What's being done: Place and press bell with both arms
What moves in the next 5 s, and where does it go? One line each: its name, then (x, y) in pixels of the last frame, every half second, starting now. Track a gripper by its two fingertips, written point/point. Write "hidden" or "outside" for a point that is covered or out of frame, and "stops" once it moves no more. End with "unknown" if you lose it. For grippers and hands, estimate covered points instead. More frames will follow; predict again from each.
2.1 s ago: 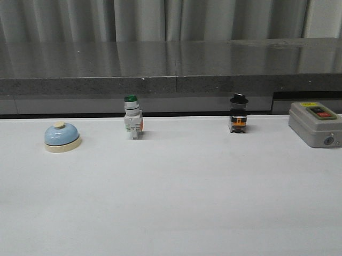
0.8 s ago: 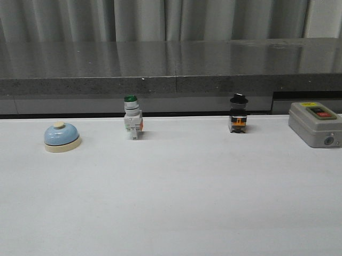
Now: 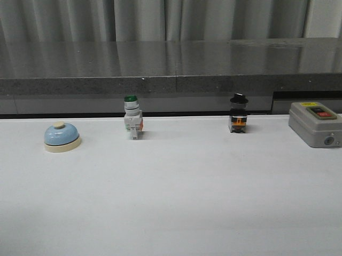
blue bell with cream base: (63, 138) (63, 138) (63, 138) (63, 138) (63, 138) (63, 138) (63, 138) (63, 138) (59, 134) (56, 55) (103, 80)
left gripper: outside outside outside (20, 86)/(68, 86) (32, 117)/(77, 118) (36, 130)/(80, 132) (37, 137)/(81, 139) (38, 144)/(79, 147) (42, 141)/(74, 143) (38, 63)/(74, 63) (86, 86)/(122, 91)

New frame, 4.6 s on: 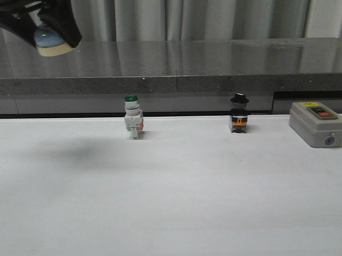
blue bell with cream base: (55, 39) (115, 90) (176, 141) (175, 154) (175, 164) (175, 167) stops
left gripper: (37, 47)/(74, 47) (99, 95)/(133, 102) (160, 143)/(192, 156) (159, 156)/(190, 170) (156, 163)/(191, 179) (154, 153)/(195, 170) (129, 103)/(173, 114) (73, 19)/(118, 17) outside outside outside

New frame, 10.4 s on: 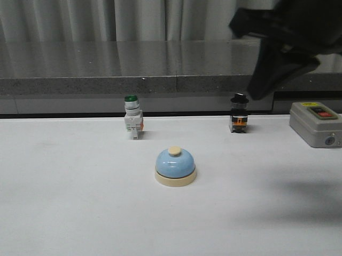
right gripper: (252, 97)/(256, 99) (180, 128)/(184, 130) (172, 142)/(175, 143) (172, 148)/(175, 150) (181, 84)/(184, 86) (279, 32)/(283, 34) outside outside outside outside outside

